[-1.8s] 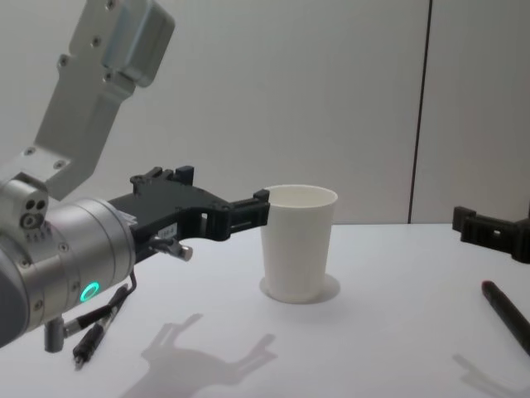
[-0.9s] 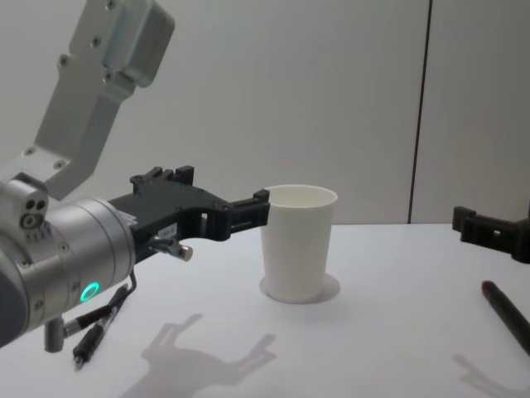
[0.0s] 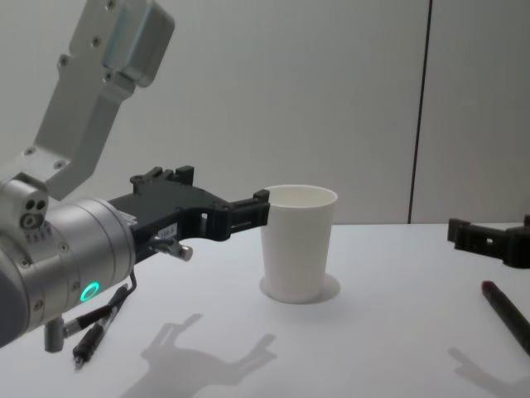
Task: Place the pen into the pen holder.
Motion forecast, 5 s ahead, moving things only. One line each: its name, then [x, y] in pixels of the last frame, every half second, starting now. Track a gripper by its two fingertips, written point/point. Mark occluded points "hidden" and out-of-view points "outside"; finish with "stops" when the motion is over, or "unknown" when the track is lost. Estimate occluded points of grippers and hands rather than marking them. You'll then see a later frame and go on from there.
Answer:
black marker with red ends: [514, 321] [514, 321] [514, 321] [514, 321] [514, 321] [514, 321] [514, 321] [514, 321] [520, 316] [518, 308] [503, 277]
right gripper: [455, 229]/[528, 222] [455, 243]/[527, 239] [457, 254]/[527, 250] [468, 262]/[528, 261] [467, 267]/[528, 268] [458, 276]/[525, 276] [456, 285]/[522, 285] [476, 293]/[520, 291] [496, 300]/[514, 296] [494, 293]/[508, 289] [475, 255]/[489, 250]

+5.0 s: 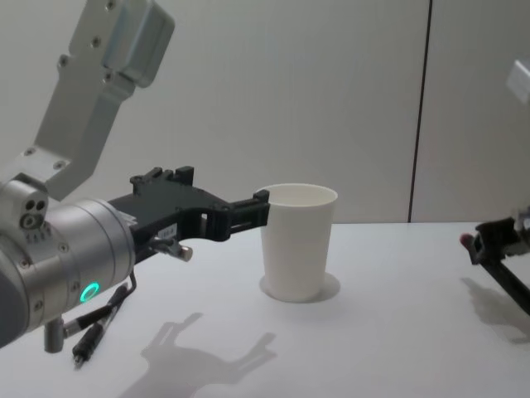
black marker with red ends: [503, 277] [486, 246] [466, 206] [446, 164] [424, 116] [412, 82] [383, 78] [344, 94] [304, 110] [283, 116] [281, 118]
right gripper: [475, 255]/[489, 250] [455, 213]/[469, 208] [439, 174]/[453, 169] [423, 133]/[437, 127] [403, 82]/[420, 75] [391, 34]/[409, 27] [364, 28]/[382, 22] [327, 52]/[344, 45] [290, 76]/[306, 69] [268, 84]/[285, 77] [266, 85]/[282, 79]

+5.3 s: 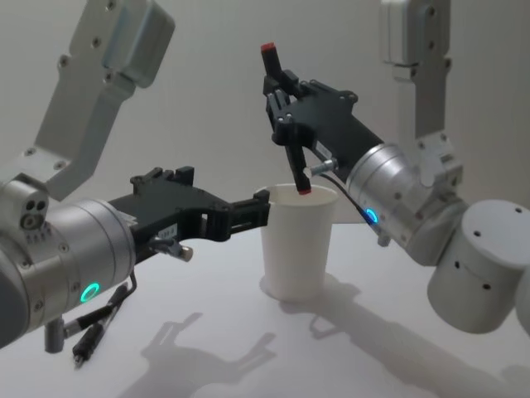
black marker with red ends: [286, 119] [285, 177] [311, 224] [304, 221] stops
left gripper: [263, 199]/[186, 174] [263, 199]/[186, 174] [263, 199]/[186, 174] [263, 199]/[186, 174] [263, 199]/[186, 174] [263, 199]/[186, 174] [263, 199]/[186, 174] [263, 199]/[186, 174] [262, 200]/[185, 175] [249, 208]/[173, 182] [222, 226]/[147, 198]
right gripper: [271, 85]/[287, 79] [264, 91]/[301, 80] [251, 98]/[314, 78] [266, 99]/[333, 80] [316, 111]/[384, 94] [374, 130]/[444, 115] [426, 167]/[498, 155] [464, 196]/[528, 185] [480, 208]/[528, 199] [485, 212]/[528, 203] [487, 214]/[528, 205]

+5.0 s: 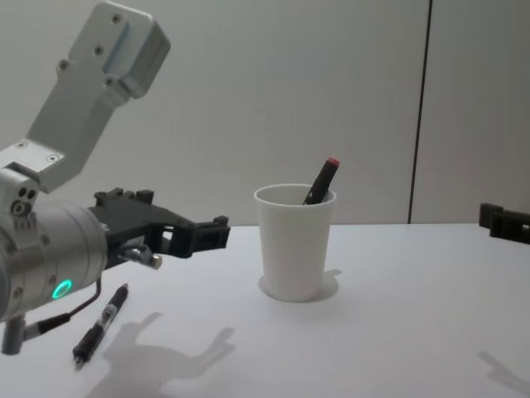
black and clear ballpoint pen: [102, 325] [102, 325] [102, 325] [102, 325] [102, 325] [102, 325] [100, 325] [91, 324] [85, 319] [86, 307] [103, 264]
left gripper: [222, 226]/[147, 198] [181, 251]/[102, 226] [147, 281]/[66, 263] [136, 307]/[55, 294] [135, 318]/[56, 305] [126, 323]/[71, 313] [112, 324]/[88, 319] [102, 323]/[89, 320] [96, 320]/[84, 317] [96, 310]/[84, 308] [106, 276]/[94, 273]

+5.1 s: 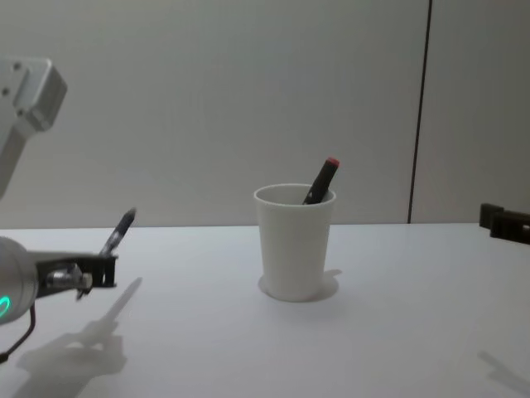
black and clear ballpoint pen: [107, 254] [142, 200] [183, 161] [229, 161] [276, 162] [322, 163] [329, 163] [335, 164] stops
left gripper: [108, 268]/[97, 265] [135, 216]/[121, 211] [173, 178]/[158, 173] [215, 180]/[201, 174] [256, 183]/[243, 174] [298, 185]/[286, 175] [304, 186]/[291, 176] [310, 188]/[297, 177] stops
right gripper: [487, 214]/[528, 205] [487, 214]/[528, 205] [487, 214]/[528, 205] [487, 214]/[528, 205] [487, 214]/[528, 205] [487, 214]/[528, 205] [485, 209]/[528, 204] [483, 204]/[528, 203] [473, 185]/[525, 195] [455, 159]/[496, 180] [424, 143]/[452, 171]

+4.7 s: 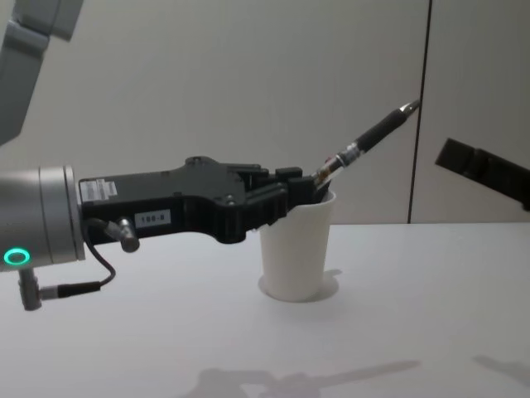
black marker with red ends: [303, 221] [303, 221] [303, 221] [303, 221] [303, 221] [303, 221] [294, 222] [290, 223] [288, 223] [294, 222] [305, 220]
black and clear ballpoint pen: [336, 164] [336, 164] [336, 164] [336, 164] [336, 164] [336, 164] [336, 164] [337, 164] [338, 163] [339, 158] [354, 146]
right gripper: [443, 152]/[478, 175] [412, 137]/[435, 168] [379, 125]/[392, 162] [365, 115]/[372, 151] [386, 109]/[387, 147] [393, 107]/[391, 144] [378, 113]/[377, 140] [373, 119]/[373, 134] [369, 121]/[370, 129] [369, 114]/[371, 123] [382, 98]/[384, 108]

